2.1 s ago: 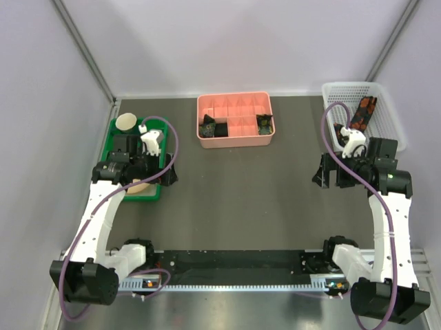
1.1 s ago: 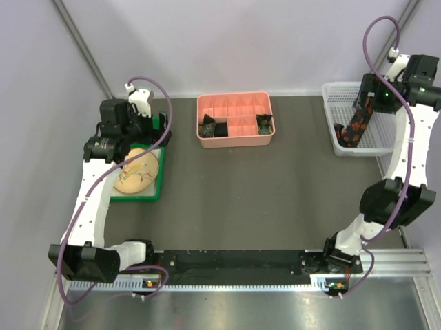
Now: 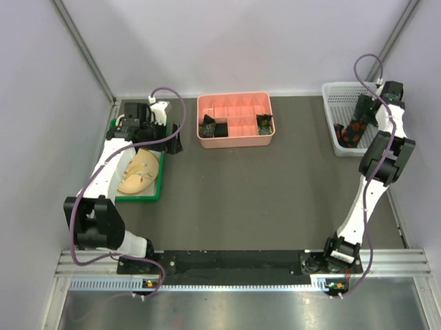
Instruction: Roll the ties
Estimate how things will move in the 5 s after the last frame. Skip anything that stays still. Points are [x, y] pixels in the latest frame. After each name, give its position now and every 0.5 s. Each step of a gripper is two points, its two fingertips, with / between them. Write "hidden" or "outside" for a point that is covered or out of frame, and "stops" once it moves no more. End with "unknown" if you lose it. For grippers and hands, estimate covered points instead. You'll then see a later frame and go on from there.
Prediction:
dark tie with orange flowers: [356, 124] [356, 124] [343, 120] [321, 113] [300, 107] [276, 105] [268, 103] [265, 106] [260, 134] [255, 166] [249, 196]
robot's left gripper: [161, 145]/[181, 149] [162, 147]/[182, 150] [163, 144]/[182, 147] [164, 140]/[183, 147] [164, 154]/[182, 170] [207, 161]/[216, 184] [246, 159]/[253, 183] [257, 156]/[263, 170] [228, 157]/[228, 157] [198, 178]/[198, 178] [169, 175]/[169, 175]
robot's right gripper: [354, 120]/[374, 126] [357, 125]/[361, 126] [365, 107]/[365, 107] [388, 39]/[388, 39] [299, 103]/[299, 103] [276, 103]/[276, 103] [268, 101]/[268, 101] [266, 107]/[266, 107] [272, 130]/[272, 130] [261, 176]/[261, 176] [267, 198]/[269, 188]

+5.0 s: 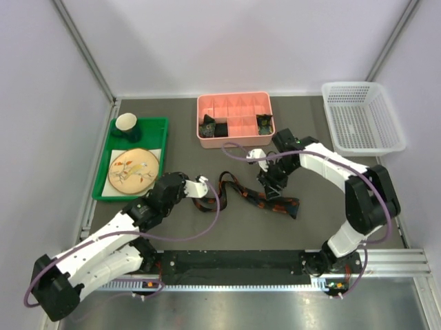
dark tie with orange flowers: [249, 196] [249, 195] [265, 182] [257, 179] [264, 181] [277, 185] [281, 183] stops
robot's left gripper: [169, 175]/[169, 175] [162, 179]/[162, 179] [174, 169]/[174, 169] [177, 181]/[181, 204] [182, 184]/[188, 207] [187, 181]/[191, 202] [195, 177]/[198, 197] [206, 181]/[206, 191] [203, 179]/[203, 179] [217, 166]/[218, 186] [239, 167]/[239, 186]
robot's right gripper: [267, 198]/[269, 188] [289, 215]/[292, 206] [326, 183]/[326, 183] [335, 201]/[339, 188] [334, 198]/[337, 185] [342, 202]/[342, 202] [360, 194]/[363, 184] [350, 182]/[356, 169] [340, 183]/[346, 171] [343, 186]/[348, 177] [366, 215]/[380, 199]

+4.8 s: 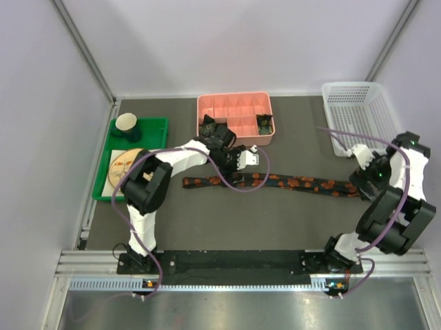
dark tie with orange flowers: [283, 183] [283, 183] [283, 183] [283, 183] [267, 181] [278, 183] [285, 184] [290, 184] stops
robot's left gripper: [236, 166]/[236, 186] [240, 166]/[240, 184] [241, 166]/[241, 185] [241, 166]/[241, 185] [241, 166]/[241, 185] [241, 166]/[242, 185] [236, 163]/[237, 182] [217, 172]/[216, 188] [211, 191]/[210, 199] [193, 165]/[197, 186] [168, 146]/[186, 162]
robot's right gripper: [363, 199]/[378, 183] [374, 208]/[382, 199] [373, 206]/[386, 192] [373, 201]/[374, 200] [362, 176]/[362, 176] [381, 193]/[381, 193] [378, 197]/[384, 175] [324, 170]/[339, 148] [293, 185]/[299, 165] [274, 193]/[273, 174] [266, 189]/[265, 181]

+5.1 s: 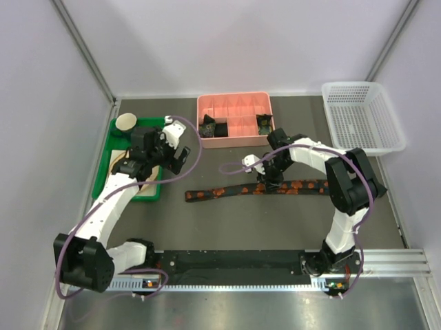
dark tie with orange flowers: [289, 188] [289, 192] [289, 192] [289, 192] [290, 192] [294, 192] [298, 192] [300, 192] stops
robot's left gripper: [165, 146]/[184, 160] [169, 151]/[186, 164] [177, 157]/[187, 176] [187, 187]/[190, 204] [187, 195]/[187, 202] [197, 189]/[198, 194] [215, 183]/[215, 188] [226, 186]/[226, 191] [230, 189]/[230, 193] [228, 186]/[228, 201] [226, 187]/[226, 200]
robot's right gripper: [267, 190]/[265, 183] [268, 195]/[268, 183] [252, 157]/[261, 134] [239, 175]/[243, 172] [243, 185]/[244, 185] [242, 193]/[242, 193] [239, 197]/[239, 197] [233, 186]/[237, 187] [232, 187]/[236, 189] [235, 189]/[235, 189] [236, 190]/[236, 190]

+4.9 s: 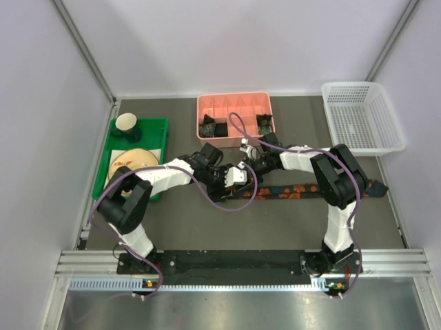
robot's left gripper: [226, 185]/[226, 201] [227, 191]/[227, 198] [228, 191]/[228, 199] [227, 192]/[227, 198] [213, 187]/[213, 201] [213, 189]/[214, 199] [222, 188]/[222, 194] [234, 192]/[234, 198] stops
robot's right gripper: [235, 190]/[235, 190] [235, 191]/[238, 191] [236, 191]/[236, 191] [238, 192]/[238, 192] [237, 193]/[237, 193] [237, 193]/[237, 193] [237, 193]/[237, 193] [236, 192]/[236, 192] [237, 192]/[237, 192] [240, 184]/[243, 185] [237, 188]/[240, 189]

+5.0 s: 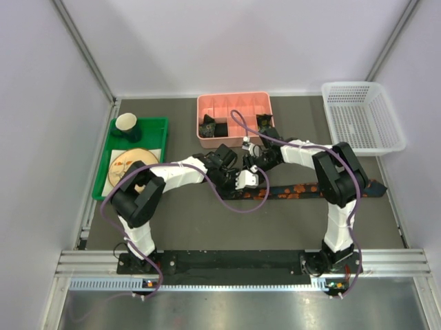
robot's left gripper: [232, 193]/[232, 196] [232, 193]/[232, 197] [232, 191]/[232, 200] [222, 190]/[223, 201] [231, 190]/[231, 196] [242, 189]/[242, 196] [242, 189]/[242, 197] stops
robot's right gripper: [238, 188]/[241, 189] [239, 190]/[241, 190] [241, 191]/[241, 191] [243, 192]/[243, 192] [243, 192]/[243, 192] [243, 192]/[243, 192] [243, 192]/[243, 192] [245, 189]/[247, 190] [247, 184]/[251, 185] [245, 191]/[248, 192] [248, 191]/[248, 191]

